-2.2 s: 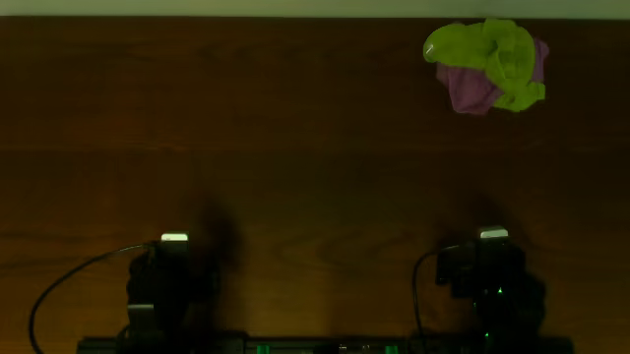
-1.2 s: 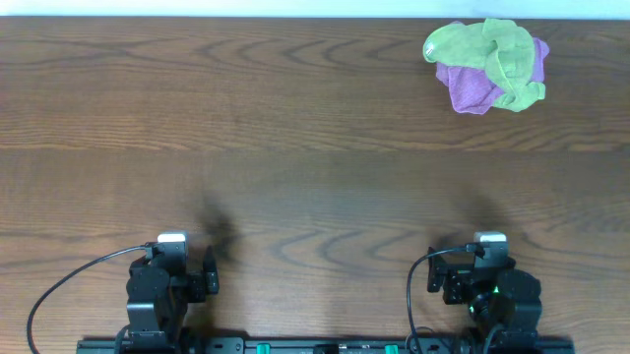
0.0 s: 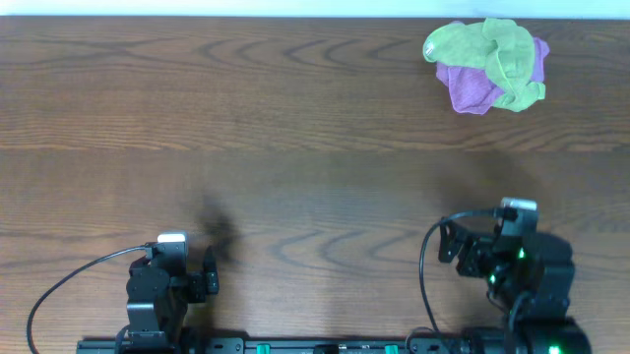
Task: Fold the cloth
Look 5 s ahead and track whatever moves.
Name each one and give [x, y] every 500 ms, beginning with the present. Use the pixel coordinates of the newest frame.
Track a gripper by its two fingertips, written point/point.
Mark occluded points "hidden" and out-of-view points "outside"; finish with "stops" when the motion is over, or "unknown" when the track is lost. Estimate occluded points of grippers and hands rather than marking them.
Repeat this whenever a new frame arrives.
green cloth: [487, 51] [487, 51] [487, 51] [487, 51] [487, 51] [487, 51] [486, 51] [484, 51] [486, 52] [467, 71] [436, 99]
robot's right gripper: [443, 217]/[492, 223] [454, 166]/[506, 178] [461, 112]/[514, 132] [464, 46]/[516, 67] [474, 21]/[516, 46] [477, 32]/[514, 57] [487, 38]/[514, 58] [491, 54]/[500, 61] [498, 44]/[498, 44] [456, 42]/[456, 42] [421, 69]/[421, 69]

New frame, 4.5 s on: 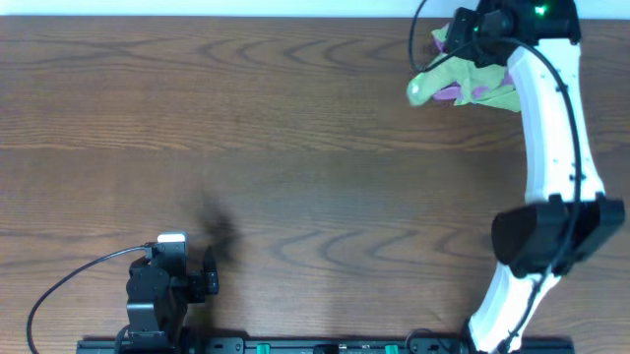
green cloth: [467, 71] [436, 99] [359, 133] [294, 147] [328, 132] [328, 132] [328, 132] [328, 132] [328, 124] [341, 105] [348, 97]
robot's left gripper: [161, 251]/[209, 250] [161, 251]/[209, 250] [159, 251]/[208, 250] [155, 252]/[205, 249] [155, 252]/[205, 249] [155, 252]/[205, 249] [155, 252]/[205, 249] [157, 251]/[206, 249] [182, 236]/[228, 242] [192, 235]/[232, 231] [194, 235]/[232, 230]
robot's right gripper: [456, 42]/[456, 42] [421, 69]/[421, 69] [327, 111]/[327, 111] [312, 100]/[313, 99] [368, 109]/[417, 108] [342, 137]/[382, 130] [342, 157]/[372, 151] [347, 156]/[359, 154] [355, 106]/[355, 106] [376, 36]/[376, 36] [359, 45]/[395, 44]

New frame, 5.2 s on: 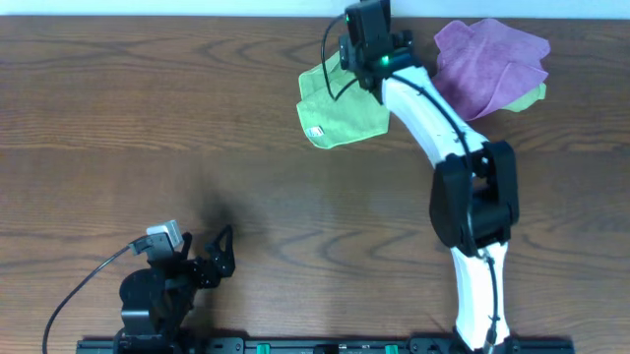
green cloth: [348, 97] [348, 97] [348, 97] [348, 98] [348, 99] [317, 126] [294, 137] [315, 127] [368, 106] [405, 110] [350, 122]
robot's left gripper: [190, 233]/[229, 227] [185, 227]/[224, 221] [196, 229]/[231, 223] [205, 240]/[238, 228] [205, 242]/[238, 229] [205, 241]/[238, 229] [198, 231]/[233, 220] [189, 227]/[223, 212] [189, 228]/[222, 211] [189, 228]/[222, 211] [182, 225]/[216, 208]
robot's right gripper: [354, 42]/[400, 38] [305, 91]/[348, 80] [299, 134]/[335, 125] [303, 139]/[333, 130] [310, 147]/[319, 145] [259, 176]/[259, 176] [233, 166]/[233, 166] [320, 113]/[320, 113] [387, 65]/[387, 65] [416, 41]/[416, 41] [297, 75]/[297, 75]

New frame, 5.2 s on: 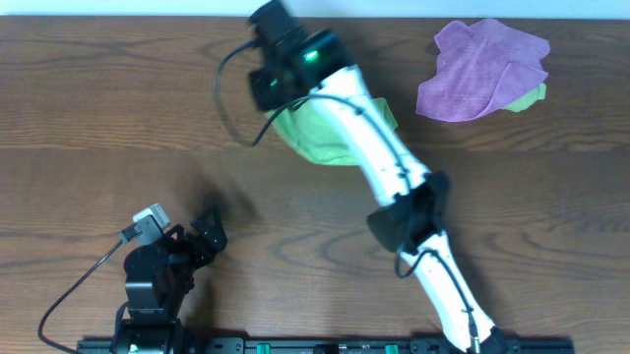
green cloth: [332, 126] [327, 130] [323, 134] [323, 134] [323, 134] [322, 133] [318, 129] [314, 126] [312, 123] stops
robot's left gripper: [182, 225]/[215, 208] [182, 223]/[215, 206] [179, 197]/[219, 179] [191, 174]/[231, 155] [197, 167]/[236, 149] [197, 163]/[236, 146] [198, 163]/[237, 146] [199, 161]/[237, 144] [200, 156]/[238, 139] stops
robot's right gripper: [254, 104]/[263, 102] [274, 121]/[303, 112] [333, 98]/[361, 101] [362, 122]/[382, 131] [358, 133]/[374, 140] [366, 130]/[366, 130] [323, 101]/[323, 101] [289, 72]/[289, 72] [287, 60]/[317, 66] [317, 69]/[344, 69] [322, 82]/[343, 81]

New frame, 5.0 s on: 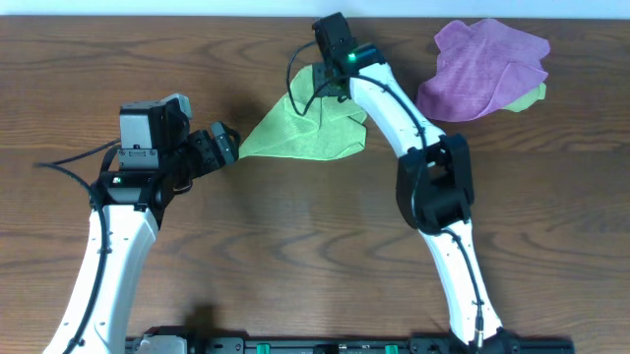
green cloth: [311, 121] [317, 119] [333, 114] stops
robot's right gripper: [322, 83]/[343, 82] [341, 87]/[341, 87] [378, 64]/[394, 65] [329, 63]/[360, 62] [310, 83]/[340, 84] [312, 94]/[334, 95] [316, 94]/[329, 95] [321, 94]/[322, 94] [314, 93]/[329, 93] [322, 98]/[322, 98] [320, 92]/[320, 92]

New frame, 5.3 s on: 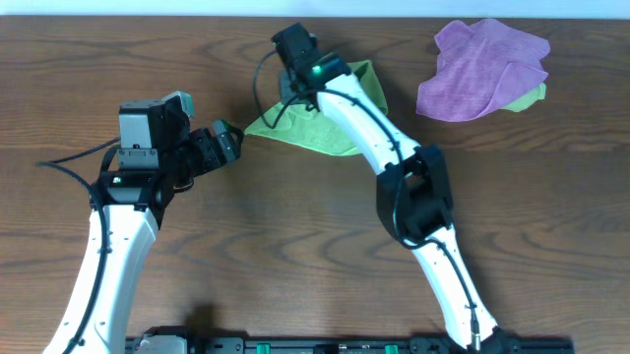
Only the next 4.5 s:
robot's left gripper: [203, 149]/[241, 133] [203, 149]/[241, 133] [204, 160]/[241, 143] [206, 159]/[242, 138] [213, 164]/[245, 140] [219, 161]/[250, 138] [226, 143]/[255, 122] [232, 122]/[264, 99] [234, 131]/[265, 110] [241, 132]/[271, 110]
robot's right gripper: [298, 88]/[298, 88] [268, 56]/[268, 56] [257, 55]/[272, 53] [262, 64]/[307, 59] [280, 42]/[332, 47] [340, 94]/[387, 108] [341, 114]/[378, 131] [348, 135]/[384, 153] [347, 140]/[375, 156] [353, 160]/[373, 171]

